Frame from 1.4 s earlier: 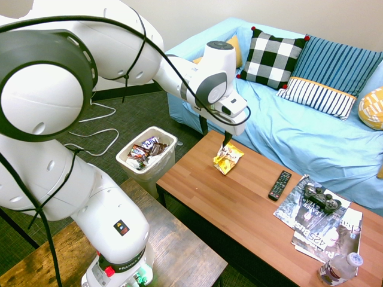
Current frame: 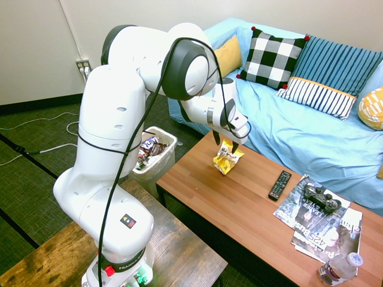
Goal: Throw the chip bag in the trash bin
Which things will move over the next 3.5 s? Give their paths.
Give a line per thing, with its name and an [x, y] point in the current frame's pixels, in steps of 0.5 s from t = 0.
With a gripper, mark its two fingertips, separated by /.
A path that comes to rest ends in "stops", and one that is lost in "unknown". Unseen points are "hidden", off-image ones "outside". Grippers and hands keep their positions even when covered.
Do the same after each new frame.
yellow chip bag: [228, 158] [227, 158] [227, 158] [228, 159] [230, 157] [205, 144] [180, 130] [159, 120]
gripper: [232, 152]/[219, 144] [232, 160]/[220, 151] [232, 162]/[220, 154] [230, 162]/[220, 155] [228, 159]/[223, 155] [221, 144]/[221, 144] [178, 127]/[178, 127] [155, 123]/[155, 123]

